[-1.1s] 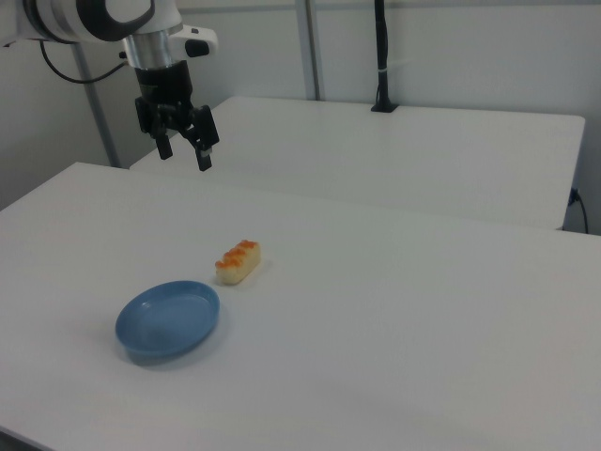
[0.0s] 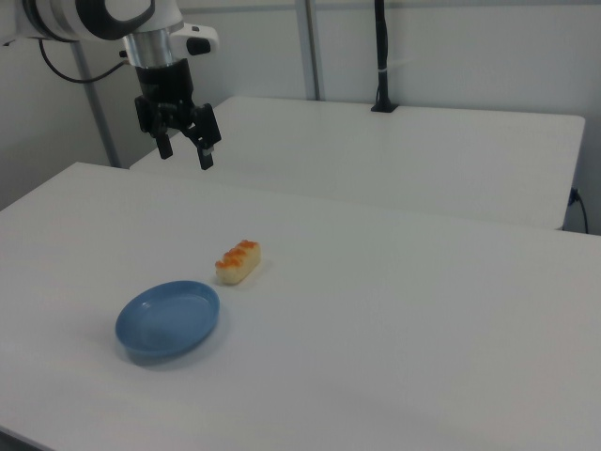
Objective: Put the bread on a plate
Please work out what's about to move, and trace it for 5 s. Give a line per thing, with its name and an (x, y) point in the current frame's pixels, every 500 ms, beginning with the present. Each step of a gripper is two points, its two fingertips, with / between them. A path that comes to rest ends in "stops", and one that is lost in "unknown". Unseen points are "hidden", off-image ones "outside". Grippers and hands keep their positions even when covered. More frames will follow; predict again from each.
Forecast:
bread roll: (239, 262) (239, 262) (239, 262) (239, 262) (239, 262) (239, 262) (232, 260) (218, 254) (201, 257) (165, 306) (166, 310)
gripper: (208, 167)/(171, 158) (223, 174)/(187, 165) (244, 206)/(210, 198) (251, 234)/(218, 226) (257, 261)/(227, 256) (256, 267)/(236, 262) (256, 266)/(234, 261) (251, 258)/(237, 255) (213, 258)/(199, 255) (181, 308)/(166, 304) (190, 313)/(161, 303)

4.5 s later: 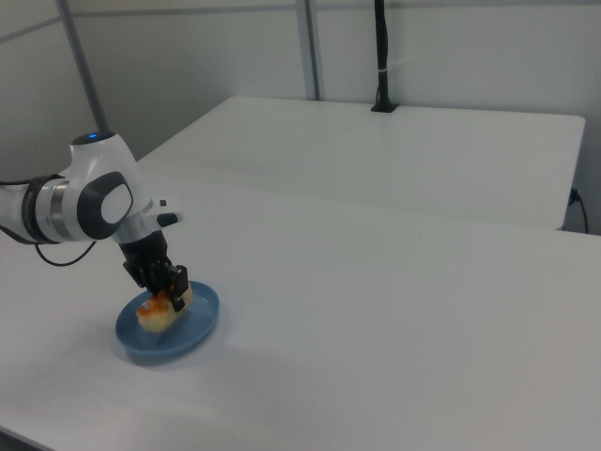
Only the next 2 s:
gripper: (181, 308)/(166, 304) (190, 312)/(160, 302) (192, 247)/(161, 240) (196, 179)/(163, 173) (204, 165)/(169, 159)

